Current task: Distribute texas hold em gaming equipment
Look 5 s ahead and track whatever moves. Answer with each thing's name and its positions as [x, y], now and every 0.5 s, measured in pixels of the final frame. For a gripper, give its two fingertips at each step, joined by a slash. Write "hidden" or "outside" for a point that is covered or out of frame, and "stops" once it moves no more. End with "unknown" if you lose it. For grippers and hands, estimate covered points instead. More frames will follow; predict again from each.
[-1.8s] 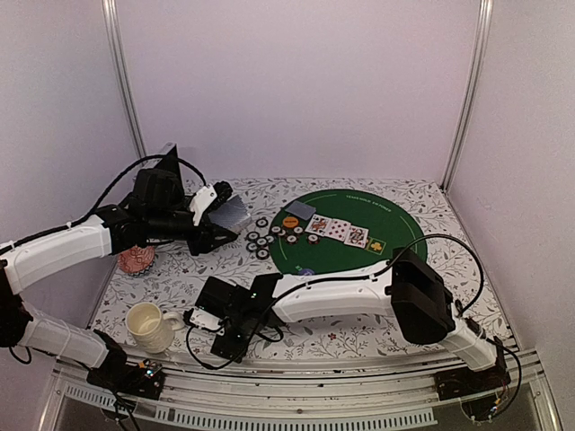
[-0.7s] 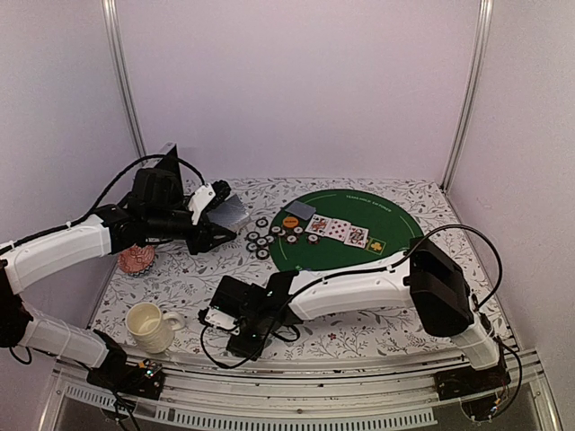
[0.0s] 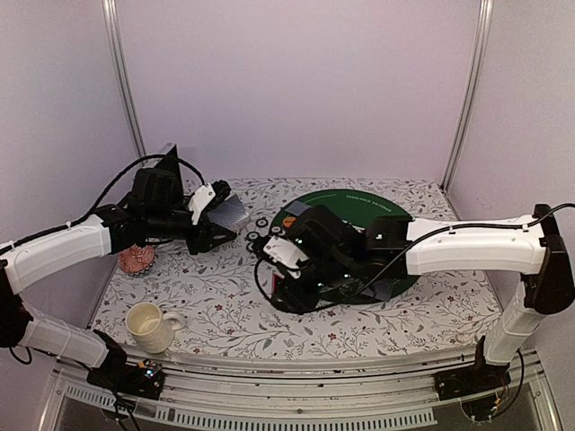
black and red triangular marker: [279, 285] [369, 267] [333, 252] [322, 263] stops
deck of blue-backed cards: [228, 215] [228, 215] [230, 215] [230, 215] [231, 218] [234, 222] [240, 235] [242, 239] stops
blue-backed playing card: [227, 212] [227, 212] [229, 214] [229, 214] [230, 215] [233, 219] [239, 233] [241, 237] [244, 236] [247, 235] [256, 230]
robot's left gripper: [229, 224]/[234, 235] [229, 224]/[235, 235] [230, 225]/[235, 236] [230, 225]/[235, 236] [230, 226]/[236, 237] [237, 232]/[241, 243] [248, 246]/[250, 259] stops
robot's right gripper: [274, 299]/[288, 279] [362, 270]/[381, 263] [329, 255]/[346, 246] [314, 272]/[329, 263] [311, 276]/[336, 260] [300, 199]/[325, 185] [248, 241]/[270, 224] [241, 235]/[262, 219] [252, 237]/[271, 222] [260, 236]/[271, 228] [270, 232]/[272, 231]

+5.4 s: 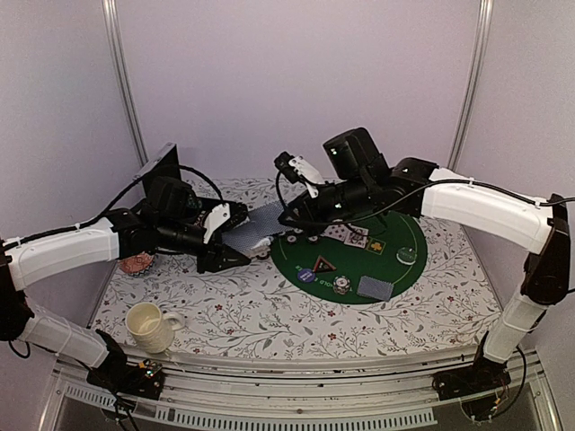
blue-backed playing card: [268, 219] [354, 184] [387, 238] [383, 248] [382, 245] [379, 240] [376, 240] stops
robot's right gripper: [281, 220]/[281, 220] [376, 181]/[376, 180] [392, 236]/[393, 236] [388, 246]/[388, 246] [388, 240]/[388, 240] [381, 235]/[381, 235] [380, 237]/[380, 236] [378, 240]/[379, 235] [377, 237]/[384, 211] [316, 169]/[337, 136] [251, 248]/[262, 215]

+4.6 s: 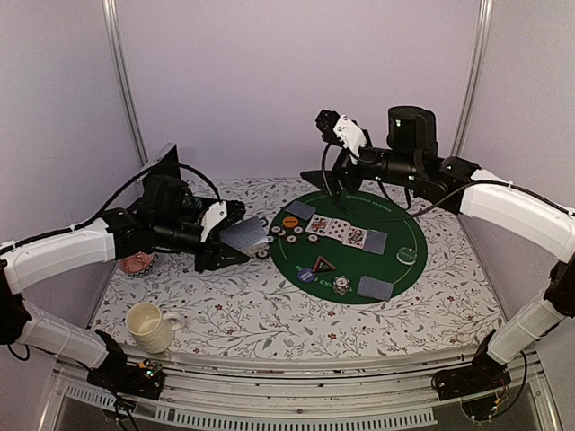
blue-backed playing card: [243, 233] [243, 233] [243, 233] [243, 233] [247, 231] [260, 229] [323, 223] [386, 217] [397, 243] [396, 252] [395, 250]
robot's right gripper: [301, 177]/[321, 141] [248, 248]/[260, 217] [245, 226]/[256, 209] [257, 225]/[262, 217] [264, 226]/[265, 225] [273, 222]/[274, 222] [323, 184]/[323, 184] [397, 209]/[397, 209] [399, 239]/[399, 239] [398, 244]/[398, 244] [397, 240]/[397, 239]

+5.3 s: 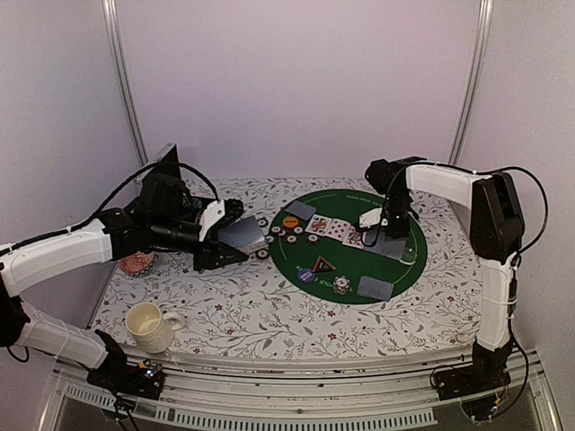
deck of blue-backed cards: [243, 235] [243, 235] [243, 235] [243, 235] [242, 234] [242, 233] [242, 233] [242, 233] [242, 234] [260, 278] [287, 314]
robot's left gripper: [246, 243]/[248, 257] [246, 243]/[248, 257] [246, 243]/[248, 257] [245, 243]/[247, 257] [245, 241]/[247, 256] [245, 241]/[247, 256] [245, 241]/[247, 256] [245, 241]/[247, 256] [245, 241]/[247, 256] [260, 276]/[260, 290] [282, 324]/[280, 336]
robot's right gripper: [397, 236]/[396, 236] [397, 234]/[397, 233] [395, 232]/[395, 232] [396, 241]/[394, 233] [398, 234]/[397, 219] [372, 205]/[381, 192] [369, 221]/[378, 216] [375, 226]/[384, 222] [381, 226]/[392, 220] [386, 165]/[415, 155] [377, 191]/[404, 177]

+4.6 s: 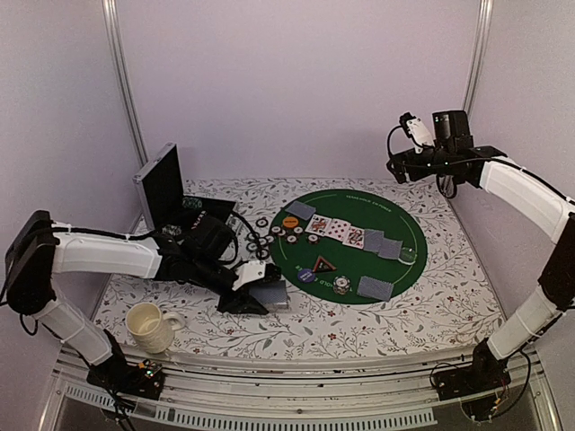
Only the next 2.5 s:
deck of blue-backed cards: [268, 295] [291, 318] stops
robot's left gripper: [268, 298]/[267, 312] [288, 320]/[285, 332] [287, 311]/[277, 344] [270, 285]/[265, 324] [135, 172]/[170, 177] [109, 214]/[140, 207]
robot's right gripper: [388, 166]/[417, 156] [376, 189]/[404, 175] [376, 187]/[403, 172] [389, 177]/[417, 165] [429, 192]/[457, 190] [436, 237]/[464, 235]

